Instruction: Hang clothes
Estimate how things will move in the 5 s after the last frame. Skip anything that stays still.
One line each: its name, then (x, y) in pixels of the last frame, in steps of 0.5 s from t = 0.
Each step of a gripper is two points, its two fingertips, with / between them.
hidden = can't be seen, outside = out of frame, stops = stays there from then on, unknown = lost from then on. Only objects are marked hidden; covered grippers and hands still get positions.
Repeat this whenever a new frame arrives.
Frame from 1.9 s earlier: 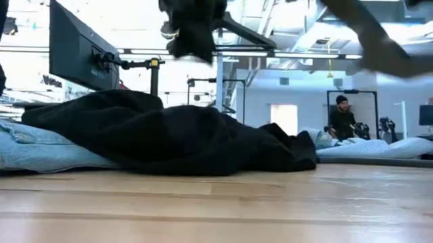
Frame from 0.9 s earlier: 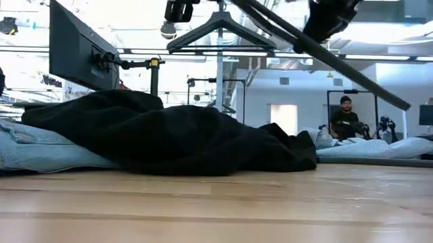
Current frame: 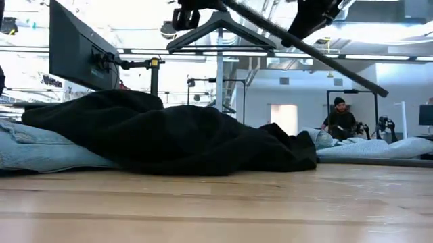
black clothes hanger: (294, 39) (253, 25) (213, 11) (202, 34) (199, 66) (197, 98) (215, 116) (238, 129) (249, 136) (246, 66) (229, 15)
left gripper: (226, 11)/(229, 1) (202, 8)/(202, 1) (178, 5)/(175, 0) (171, 13)/(168, 8) (169, 25)/(167, 17) (167, 36)/(166, 26) (163, 39)/(163, 29) (158, 40)/(159, 31) (156, 39)/(157, 31) (159, 32)/(160, 25) outside
right gripper: (282, 45)/(288, 47) (281, 28)/(285, 30) (279, 11)/(283, 13) (276, 13)/(281, 13) (272, 19)/(279, 17) (269, 25)/(276, 21) (270, 69)/(278, 66) (273, 122)/(282, 122) (279, 145)/(284, 146) (275, 75)/(281, 77) outside

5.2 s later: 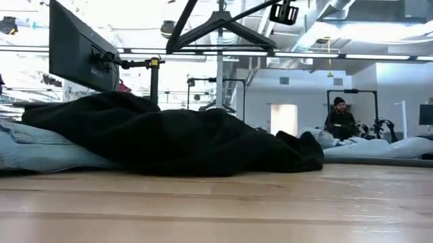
black clothes hanger: (220, 5) (181, 2) (166, 1) hidden (214, 3) (202, 6) (209, 5) (218, 3) (214, 1) stops
right gripper: outside outside outside outside (241, 8)/(250, 2) (247, 15)/(253, 7) (246, 17)/(252, 6) (244, 18)/(249, 3) (238, 4)/(248, 0) outside outside

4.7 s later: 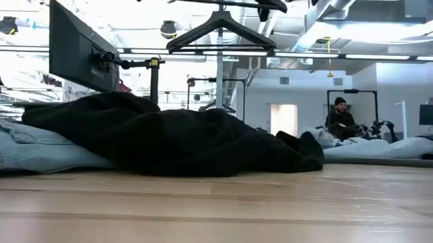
black clothes hanger: (220, 1) (211, 4) (200, 5) (200, 6) (203, 6) (206, 6) (213, 19) (220, 32) (223, 31) stops
left gripper: outside outside outside outside outside outside outside outside outside (136, 10)/(139, 3) (148, 36)/(152, 30)
right gripper: outside outside (226, 9)/(229, 5) (225, 10)/(228, 6) (229, 12)/(232, 8) (230, 14)/(232, 11) (235, 25)/(237, 21) (243, 35)/(245, 30) (252, 33)/(256, 26) (262, 31)/(267, 23) (281, 56)/(288, 49)

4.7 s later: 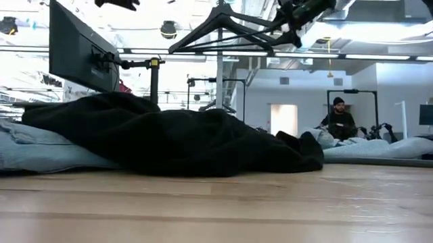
black clothes hanger: (365, 161) (365, 161) (365, 161) (365, 161) (363, 165) (361, 168) (359, 170) (359, 170) (331, 176) (264, 189) (264, 189)
left gripper: (136, 10)/(139, 3) (156, 54)/(160, 48) (175, 97)/(181, 93) (195, 140)/(202, 138) (194, 139)/(202, 136) (200, 112)/(207, 103) (248, 82)/(256, 61) (304, 137)/(322, 121) (301, 148)/(319, 137) (267, 103)/(279, 90) (245, 69)/(255, 52)
right gripper: (266, 30)/(272, 22) (291, 74)/(299, 68) (315, 118)/(326, 113) (340, 163)/(353, 159) (387, 167)/(399, 166) (419, 157)/(432, 155) (416, 145)/(432, 143) (420, 168)/(432, 170) (415, 137)/(431, 147) (398, 65)/(428, 94) (382, 147)/(413, 152)

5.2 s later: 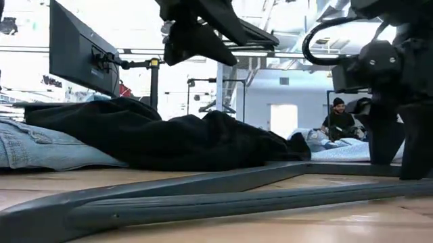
black clothes hanger: (264, 189) (300, 133) (336, 76) (372, 20) (342, 10) (345, 9) (342, 8) (330, 120) (325, 165) (325, 165) (306, 162)
left gripper: (236, 63)/(245, 43) (240, 47)/(248, 32) (243, 30)/(250, 22) (247, 14)/(253, 11) (255, 18)/(260, 5) (267, 2)/(271, 0) (268, 4)/(271, 1) (262, 7)/(264, 2) (255, 27)/(256, 21) (247, 46)/(247, 40) (240, 53)/(242, 46)
right gripper: (379, 169)/(409, 180) (385, 116)/(408, 124) (390, 63)/(407, 68) (396, 9)/(406, 12) (354, 20)/(361, 22) (337, 14)/(342, 15) (326, 9)/(332, 11) (326, 12)/(332, 9) (324, 44)/(329, 42) (301, 94)/(309, 96) (293, 127)/(302, 130)

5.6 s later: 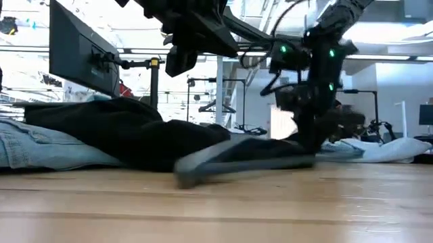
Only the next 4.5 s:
black clothes hanger: (267, 155) (260, 39) (258, 32) (249, 28) (243, 28) (239, 28) (235, 29) (228, 30) (219, 20) (215, 2)
left gripper: (236, 57)/(238, 49) outside outside (194, 18)/(189, 0) (195, 16)/(191, 0) (198, 18)/(198, 2) (200, 21)/(202, 9) (197, 21)/(199, 13) (182, 13)/(182, 8) (174, 1)/(173, 0)
right gripper: (304, 153)/(311, 154) (294, 70)/(300, 72) (281, 54)/(286, 56) (279, 55)/(284, 57) (279, 56)/(284, 58) (278, 55)/(283, 57) (277, 55)/(282, 57) (276, 50)/(281, 43) (276, 16)/(272, 5) (274, 2)/(271, 0)

